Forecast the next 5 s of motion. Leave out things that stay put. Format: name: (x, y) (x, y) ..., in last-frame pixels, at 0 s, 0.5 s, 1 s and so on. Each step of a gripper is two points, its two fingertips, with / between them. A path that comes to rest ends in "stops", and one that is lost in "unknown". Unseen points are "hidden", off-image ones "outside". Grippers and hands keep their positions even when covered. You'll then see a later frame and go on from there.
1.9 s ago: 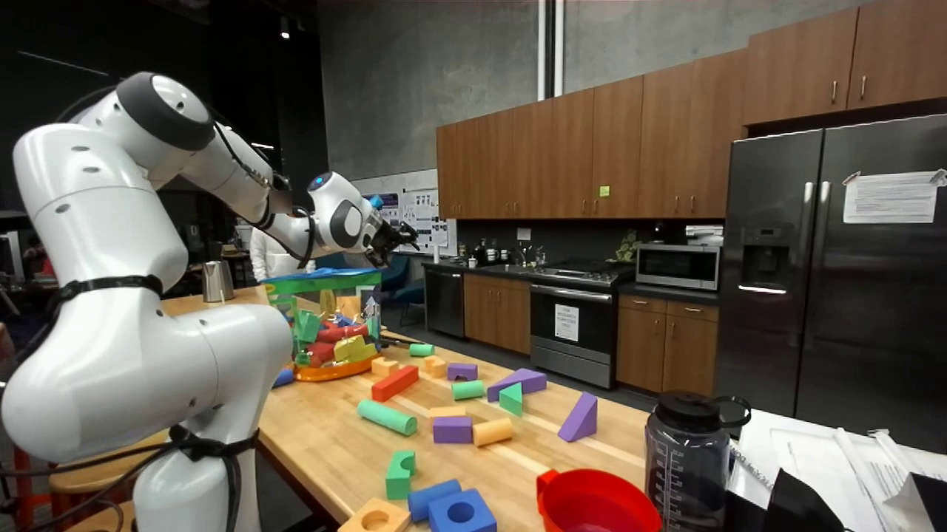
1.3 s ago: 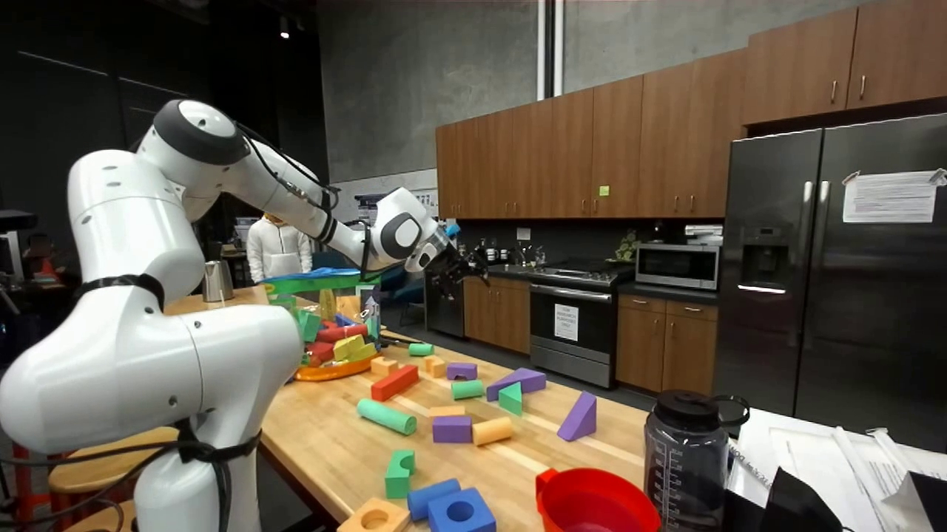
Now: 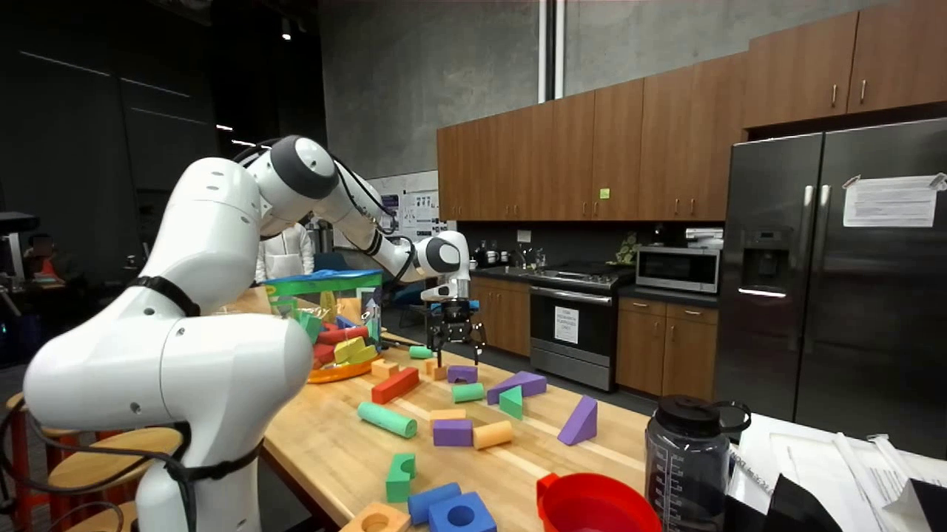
gripper: (442, 362)/(475, 360) (424, 370)/(457, 373) (440, 367)/(473, 368) (462, 360)/(495, 358) (441, 364)/(472, 364) (424, 355)/(454, 357) (414, 350)/(444, 349) (413, 356)/(441, 343) (421, 350)/(448, 336) (432, 354)/(457, 338) (432, 344)/(456, 328)

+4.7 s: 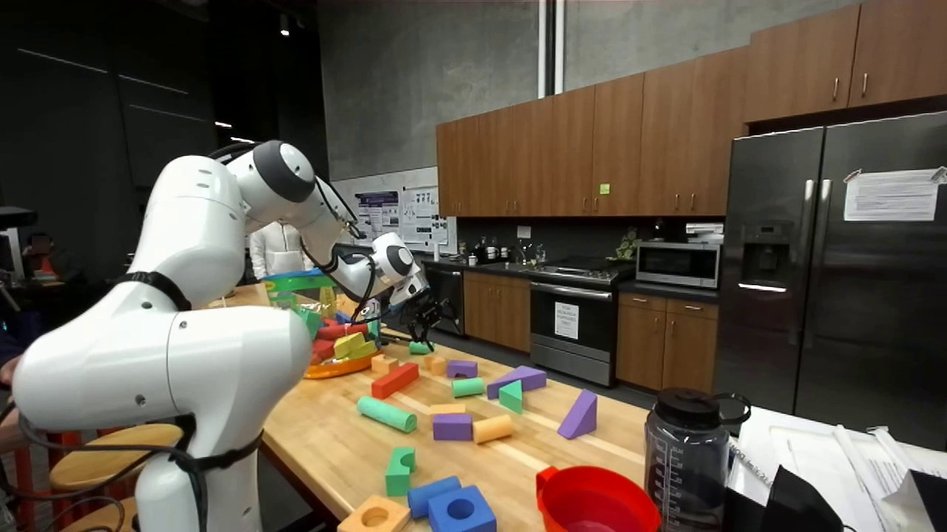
gripper: (434, 350)/(458, 333) (430, 342)/(455, 329) (412, 344)/(441, 338) (405, 348)/(434, 344) (435, 344)/(461, 336) (438, 362)/(466, 354) (437, 357)/(465, 349) (437, 340)/(466, 332) (421, 354)/(452, 348) (404, 361)/(435, 357) (412, 358)/(442, 354)

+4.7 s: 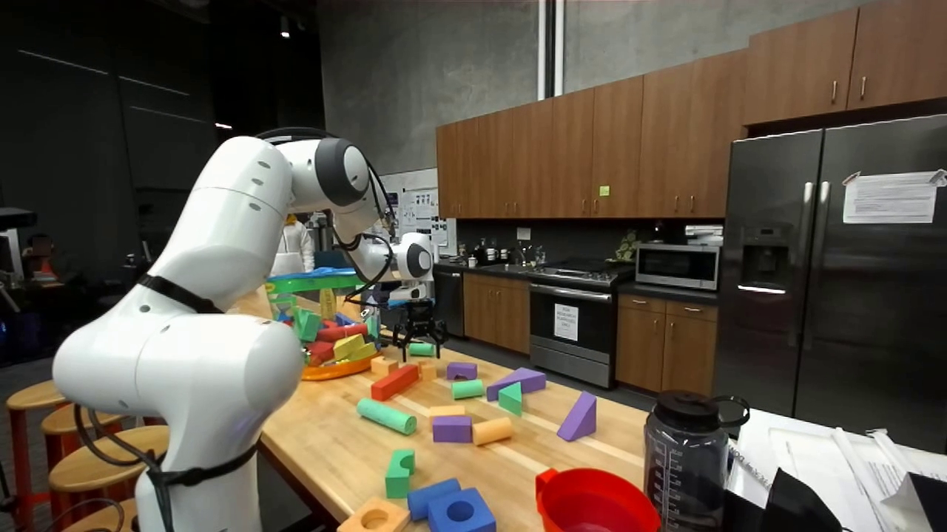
orange foam block: (426, 369) (426, 369) (428, 369) (433, 368) (441, 371) (445, 374) (442, 375) stops
gripper: (406, 360)/(437, 357) (413, 358)/(443, 354) (417, 358)/(446, 353) (426, 365)/(454, 356) (444, 364)/(470, 353) (446, 368)/(461, 361) (446, 367)/(457, 362) (441, 368)/(453, 362) (446, 348)/(457, 342) (443, 338)/(453, 332) (417, 365)/(443, 354)

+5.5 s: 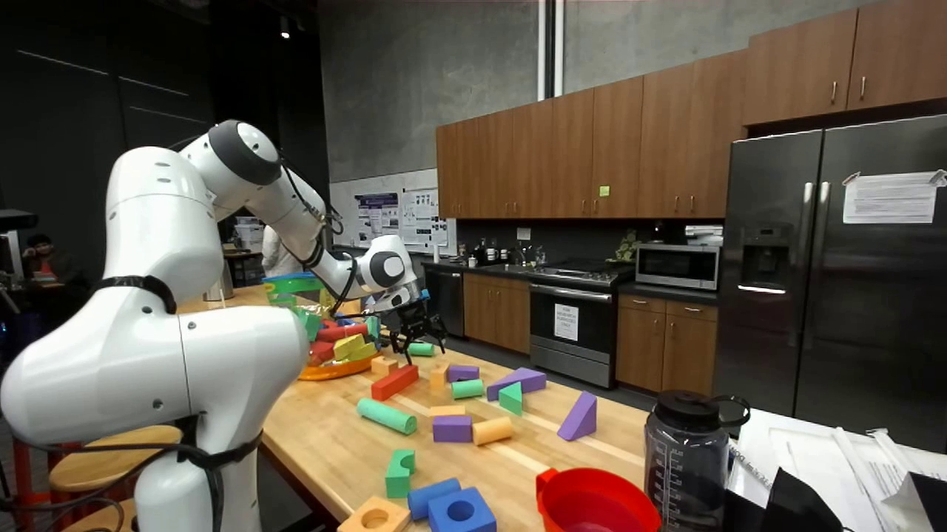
orange foam block: (438, 377) (438, 377) (438, 377) (438, 377) (439, 377) (442, 377) (440, 380) (434, 386) (423, 392) stops
gripper: (413, 363)/(443, 352) (420, 362)/(449, 352) (427, 364)/(455, 352) (433, 371)/(460, 359) (442, 372)/(460, 364) (453, 371)/(455, 370) (453, 370)/(460, 367) (449, 368)/(471, 357) (437, 379)/(468, 366) (424, 371)/(456, 362) (406, 365)/(440, 362)

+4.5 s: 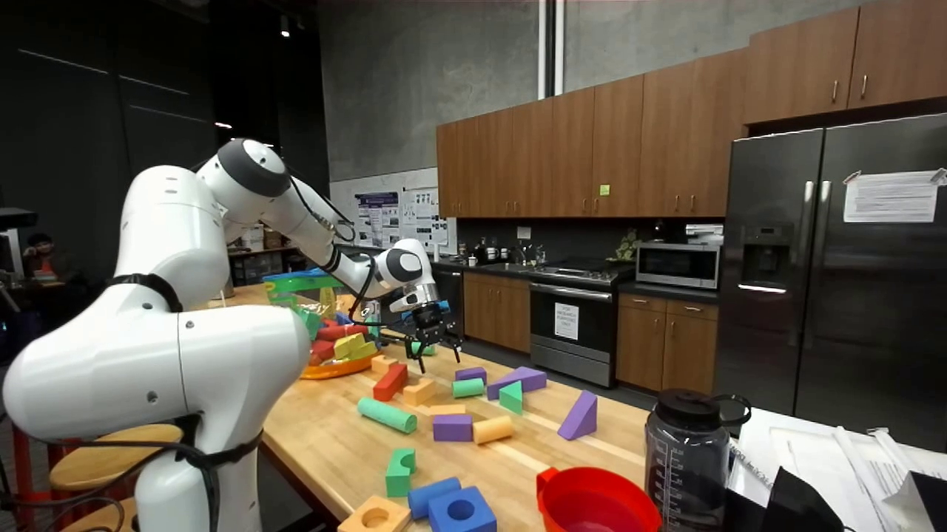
orange foam block: (419, 392) (419, 392) (418, 392) (417, 393) (420, 392) (432, 387) (436, 367) (436, 333) (430, 301) (407, 289) (408, 256)
gripper: (426, 372)/(458, 362) (406, 364)/(440, 361) (404, 378)/(437, 379) (404, 392)/(436, 393) (412, 390)/(430, 391) (433, 385)/(447, 384) (436, 366)/(451, 363) (434, 341)/(448, 335) (431, 309)/(444, 302) (402, 300)/(414, 293) (403, 261)/(413, 252)

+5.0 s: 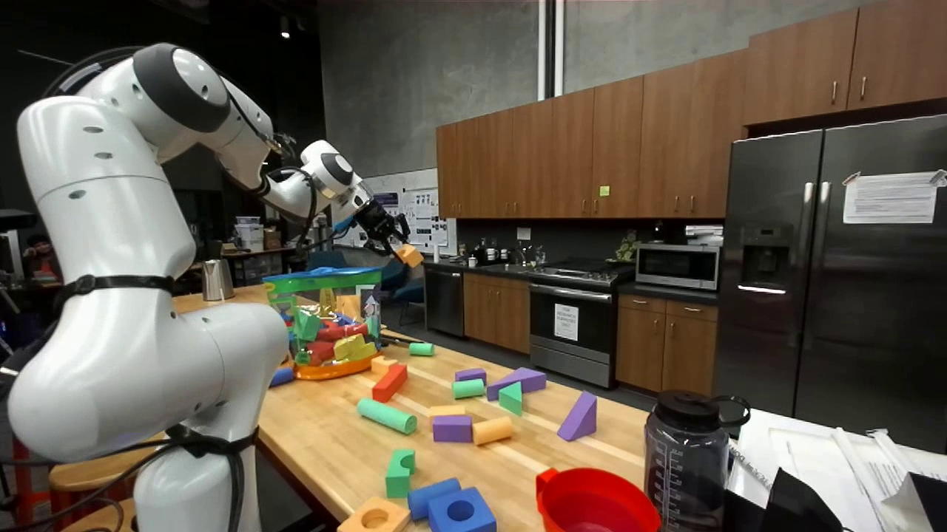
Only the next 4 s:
orange foam block: (408, 256) (385, 259) (364, 251) (335, 252) (309, 259) (303, 258) (304, 248) (289, 252) (301, 288)
gripper: (403, 261)/(413, 252) (381, 260)/(390, 250) (356, 254)/(364, 244) (327, 250)/(334, 240) (290, 266)/(296, 254) (296, 265)/(301, 254) (299, 249)/(304, 237) (279, 256)/(283, 245) (290, 261)/(296, 238)

